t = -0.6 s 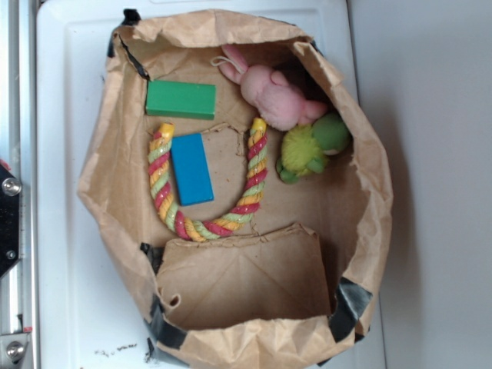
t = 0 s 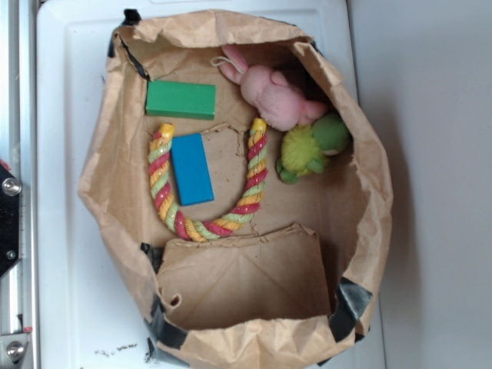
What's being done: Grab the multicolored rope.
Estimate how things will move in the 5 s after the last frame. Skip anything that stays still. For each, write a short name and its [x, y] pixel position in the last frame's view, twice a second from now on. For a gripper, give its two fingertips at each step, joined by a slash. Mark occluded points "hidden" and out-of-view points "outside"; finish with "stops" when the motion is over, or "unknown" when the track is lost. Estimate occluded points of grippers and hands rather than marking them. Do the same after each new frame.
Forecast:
gripper: outside outside [250, 258]/[250, 158] [252, 258]/[252, 158] [249, 256]/[249, 158] [248, 254]/[245, 157] [293, 249]/[282, 151] [335, 239]/[319, 146] [317, 240]/[298, 145] [268, 241]/[246, 146] [268, 234]/[239, 145]

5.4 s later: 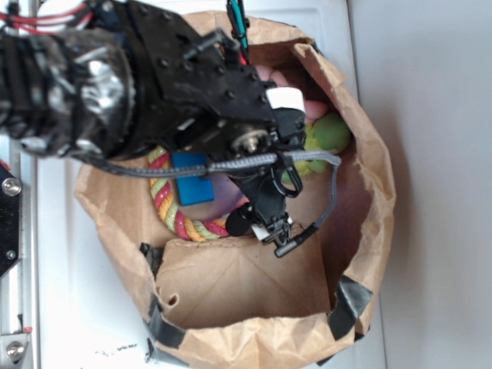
multicolored rope: [208, 187] [208, 187] [206, 186] [204, 186] [201, 185] [201, 185] [201, 184] [197, 183] [187, 185] [186, 187] [187, 192]
blue block: [191, 169] [191, 169] [187, 170] [182, 171] [175, 173] stops
gripper: [265, 229]/[239, 141] [264, 230]/[238, 143] [261, 235]/[232, 148] [259, 240]/[227, 152] [266, 238]/[229, 152] [275, 233]/[241, 151] [266, 223]/[243, 160] [252, 205]/[239, 169] [228, 198]/[220, 178] [218, 201]/[211, 181] [213, 211]/[208, 190]

